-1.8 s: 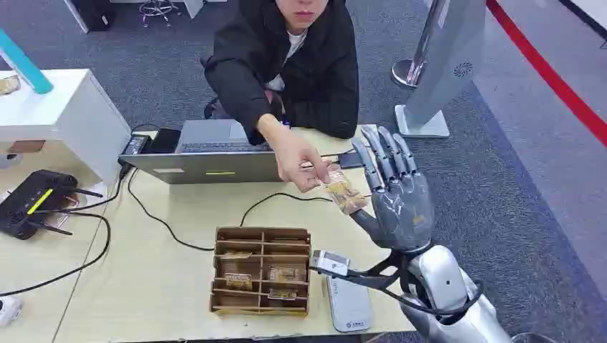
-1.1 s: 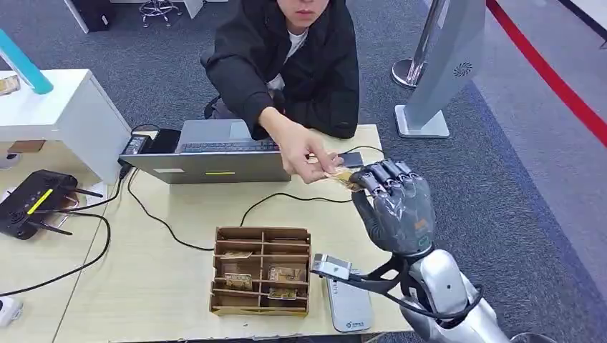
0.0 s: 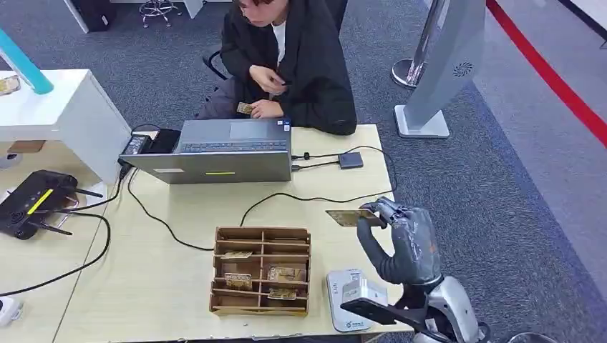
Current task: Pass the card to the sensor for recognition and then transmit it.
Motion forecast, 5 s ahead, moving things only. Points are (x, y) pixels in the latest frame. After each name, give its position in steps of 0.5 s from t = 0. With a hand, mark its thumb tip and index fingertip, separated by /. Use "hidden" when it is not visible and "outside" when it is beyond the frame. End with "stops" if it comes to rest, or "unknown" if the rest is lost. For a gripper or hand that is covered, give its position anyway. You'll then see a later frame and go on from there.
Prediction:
gold-brown printed card: (351, 218) (355, 238) (358, 255) (359, 262) (356, 271) (354, 279) (352, 283) (352, 286) stops
gold-brown printed card: (248, 109) (201, 78) (161, 58) (153, 86) (162, 117) (167, 121) (173, 115) (182, 99) (192, 83) (220, 98) (224, 98)
gray robot hand: (361, 219)/(363, 208) (366, 239)/(367, 226) (369, 256)/(371, 242) (368, 262)/(373, 248) (364, 271)/(370, 256) (360, 278)/(367, 264) (358, 283)/(366, 269) (358, 286)/(365, 272) stops
human hand on the left: (282, 81)/(285, 89) (220, 66)/(218, 75) (168, 57)/(162, 67) (158, 82)/(157, 92) (165, 113)/(167, 120) (170, 116)/(173, 124) (177, 110)/(179, 118) (185, 95)/(185, 102) (193, 80)/(192, 86) (226, 92)/(223, 100) (230, 92)/(228, 100)
human hand on the right: (251, 105)/(251, 114) outside outside outside outside outside (255, 75)/(251, 80) (261, 89)/(256, 94) (267, 102)/(261, 108) outside outside

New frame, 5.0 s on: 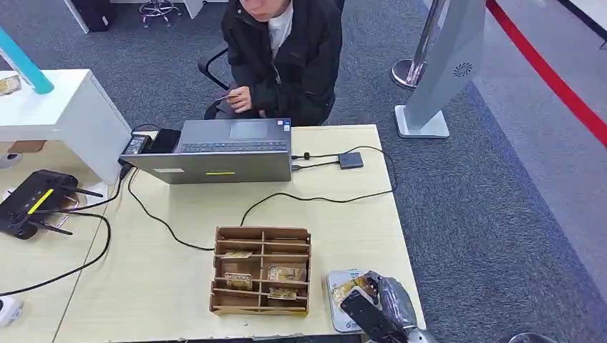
gold-brown printed card: (355, 289) (356, 284) (357, 278) (358, 273) (360, 259) (360, 245) (355, 224) (334, 189) (296, 149) (257, 109) (231, 88)
gold-brown printed card: (224, 98) (226, 101) (228, 104) (230, 107) (229, 110) (228, 111) (228, 110) (229, 107) (232, 99) (234, 90) (232, 88)
gray robot hand: (359, 290)/(366, 276) (361, 285)/(368, 270) (363, 279)/(369, 264) (365, 274)/(371, 259) (369, 262)/(371, 249) (370, 249)/(370, 237) (364, 229)/(362, 218) (354, 218)/(355, 197) (345, 233)/(354, 185) (336, 249)/(353, 172) (330, 257)/(344, 160)
human hand on the left: (230, 92)/(228, 100) (224, 83)/(225, 92) (218, 74)/(222, 84) (212, 65)/(219, 77) (255, 108)/(252, 124) (296, 151)/(292, 168) (327, 182)/(333, 197) (322, 173)/(332, 189) (284, 138)/(291, 151) (246, 102)/(249, 113) (202, 102)/(195, 109)
human hand on the right: outside outside outside (228, 100)/(232, 109) outside outside (225, 100)/(226, 113) (226, 98)/(226, 110) (229, 92)/(228, 102) (232, 85)/(230, 94) (231, 86)/(230, 93)

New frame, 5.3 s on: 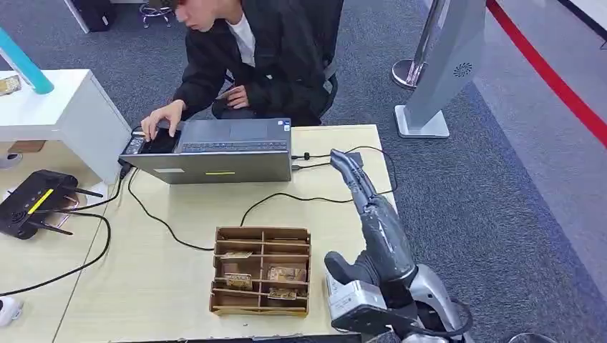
gold-brown printed card: (228, 92) (214, 100) (216, 92) (217, 85) (219, 84) (221, 87) (220, 89) (223, 95) (225, 99) stops
gold-brown printed card: (228, 92) (214, 100) (216, 92) (217, 85) (219, 84) (221, 87) (220, 89) (223, 95) (225, 99) stops
black smartphone: (163, 144) (162, 143) (159, 141) (157, 138) (150, 131) (152, 118) (162, 104) (168, 95) (175, 94) (181, 96) (184, 96)
gray robot hand: (329, 256)/(333, 153) (347, 262)/(355, 162) (334, 279)/(350, 185) (321, 295)/(344, 209) (315, 299)/(329, 224) (311, 300)/(311, 233) (306, 305)/(294, 241) (305, 311)/(288, 248) (305, 318)/(285, 256) (303, 316)/(282, 255) (298, 318)/(273, 258)
human hand on the left: (172, 134)/(153, 138) (175, 140)/(154, 145) (174, 136)/(148, 142) (173, 132)/(142, 139) (170, 126)/(134, 128) (174, 112)/(138, 115) (184, 94)/(151, 105) (196, 89)/(161, 93) (195, 91)/(170, 91) (195, 87)/(174, 93) (193, 89)/(176, 94)
human hand on the right: (226, 93)/(228, 99) (217, 96)/(212, 104) (217, 89)/(213, 98) (216, 82)/(213, 91) (220, 81)/(217, 89) (221, 84)/(218, 92) (220, 86)/(217, 95) (223, 91)/(219, 99) (226, 95)/(222, 102) stops

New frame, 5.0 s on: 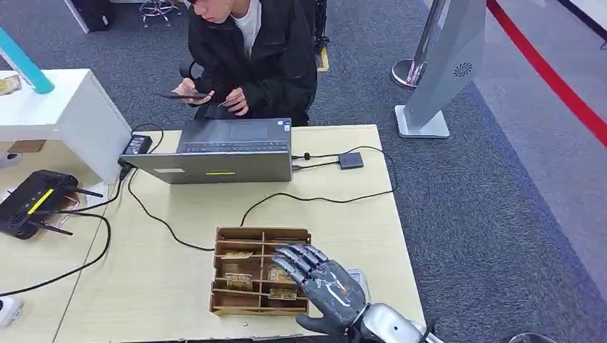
gray robot hand: (298, 318)/(273, 258) (296, 321)/(270, 262) (297, 322)/(271, 265) (295, 318)/(271, 269) (293, 313)/(277, 280) (292, 312)/(279, 285) (293, 315)/(275, 281) (290, 317)/(270, 279) (288, 318)/(268, 281) (286, 318)/(267, 284) (284, 313)/(271, 288)

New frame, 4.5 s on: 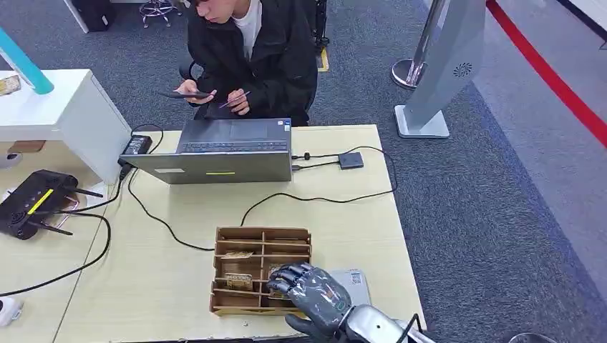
gold-brown printed card: (234, 100) (234, 99) (234, 99) (236, 98) (253, 91) (314, 84) (335, 152) (332, 188) (330, 200) (333, 131) (268, 93)
gold-brown printed card: (234, 100) (234, 99) (234, 99) (236, 98) (253, 91) (315, 83) (343, 145) (344, 178) (338, 192) (337, 128) (270, 94)
yellow printed card: (283, 295) (281, 296) (279, 298) (276, 290) (274, 268) (286, 252) (301, 227) (312, 208) (321, 195) (322, 128) (271, 97)
black smartphone: (184, 95) (184, 94) (185, 94) (185, 93) (185, 91) (185, 86) (185, 91) (186, 97) (187, 100) (187, 87) (183, 68)
gray robot hand: (286, 318)/(267, 284) (284, 313)/(271, 288) (282, 307)/(275, 291) (284, 296)/(280, 285) (292, 279)/(289, 267) (307, 268)/(303, 256) (320, 243)/(317, 232) (326, 223)/(324, 209) (328, 210)/(328, 191) (307, 236)/(330, 173) (345, 282)/(366, 189)
human hand on the left: (195, 91)/(178, 94) (196, 90)/(178, 93) (198, 90)/(178, 93) (198, 88)/(178, 92) (197, 86)/(178, 90) (198, 81)/(180, 85) (199, 85)/(180, 90) (199, 89)/(180, 94) (200, 92)/(180, 97) (199, 80)/(183, 85) (199, 63)/(182, 71)
human hand on the right: (230, 98)/(229, 105) (230, 97)/(229, 105) (230, 97)/(229, 104) (231, 96)/(230, 104) (246, 89)/(243, 99) (297, 83)/(295, 94) (317, 142)/(315, 151) (318, 173)/(323, 178) (319, 183)/(332, 184) (314, 123)/(322, 129) (263, 88)/(267, 96)

